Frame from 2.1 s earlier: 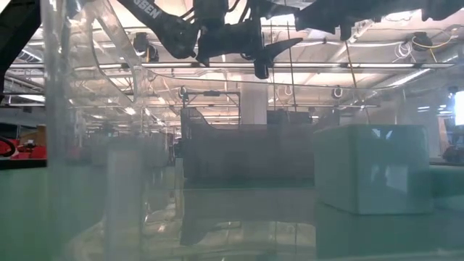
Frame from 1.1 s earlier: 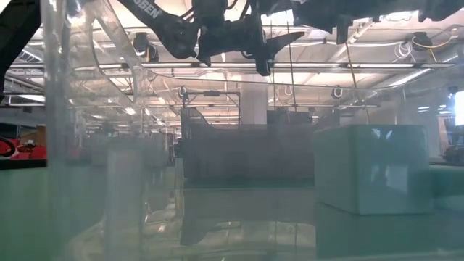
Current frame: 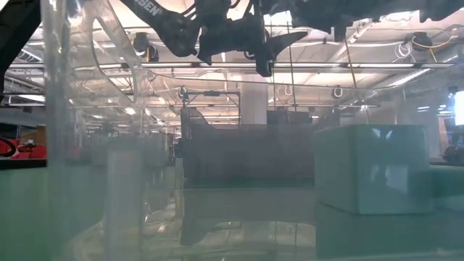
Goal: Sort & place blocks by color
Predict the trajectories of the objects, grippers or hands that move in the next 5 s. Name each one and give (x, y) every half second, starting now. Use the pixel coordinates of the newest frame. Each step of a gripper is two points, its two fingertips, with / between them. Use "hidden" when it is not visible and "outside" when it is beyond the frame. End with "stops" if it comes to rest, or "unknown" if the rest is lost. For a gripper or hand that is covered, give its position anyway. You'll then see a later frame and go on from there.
dark blue block: (298, 17) (297, 22) (297, 19) (291, 26) (249, 118) hidden hidden hidden hidden hidden hidden
robot's left gripper: (305, 31)/(302, 3) (307, 31)/(304, 2) (308, 23)/(306, 4) (302, 32)/(300, 14) (252, 128)/(261, 116) (233, 142)/(248, 132) (246, 103)/(261, 85) (247, 13)/outside outside outside outside
robot's right gripper: (291, 14)/(292, 17) (290, 19)/(290, 22) (289, 15)/(289, 19) (307, 32)/(307, 49) (401, 71)/(410, 93) (448, 68)/(446, 94) outside/(463, 52) outside outside outside outside

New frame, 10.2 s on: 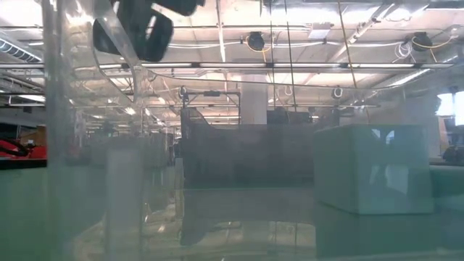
robot's left gripper: outside outside outside outside outside (348, 19)/outside outside outside outside outside outside

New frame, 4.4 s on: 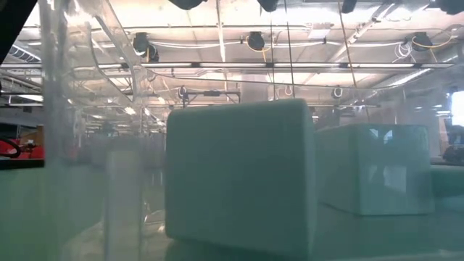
green cylinder block: hidden hidden hidden (275, 22) (272, 34) hidden hidden hidden hidden hidden hidden
robot's left gripper: outside outside outside outside (291, 42)/(301, 33) (301, 60)/(312, 54) (298, 102)/(309, 97) (293, 117)/(305, 111) (287, 123)/(299, 118) (292, 131)/(303, 124) (294, 130)/(304, 125)
robot's right gripper: outside outside outside outside outside/(346, 18) outside/(345, 20) outside/(346, 24) outside/(340, 30) stops

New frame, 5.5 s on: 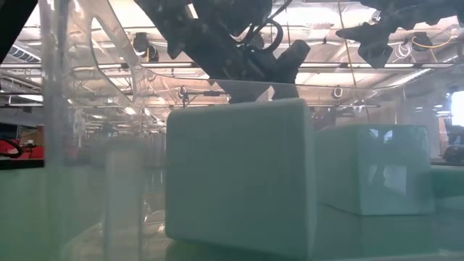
robot's left gripper: (284, 135)/(307, 121) (280, 95)/(307, 72) (204, 62)/(223, 52) (186, 43)/(205, 29) (187, 41)/(206, 25) (195, 81)/(205, 79) (149, 119)/(154, 122) (124, 125)/(133, 120) (117, 123)/(129, 115) (119, 100)/(128, 84) (119, 98)/(129, 82)
robot's right gripper: (348, 1)/(339, 31) (356, 9)/(343, 34) (368, 48)/(356, 64) (359, 58)/(348, 76) (363, 72)/(352, 91) stops

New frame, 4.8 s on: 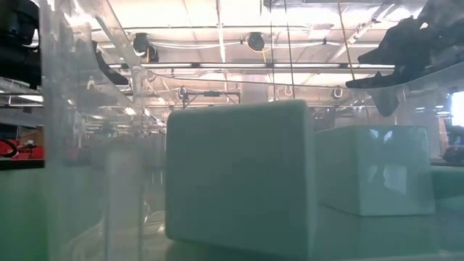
robot's left gripper: (119, 99)/(129, 82) (115, 98)/(127, 83) (107, 95)/(122, 80) (99, 95)/(116, 81) stops
robot's right gripper: (363, 75)/(353, 95) (363, 75)/(353, 95) (363, 75)/(353, 95) (364, 59)/(353, 81) (347, 54)/(342, 72) (344, 67)/(347, 80) (359, 76)/(367, 86) (367, 78)/(377, 88) stops

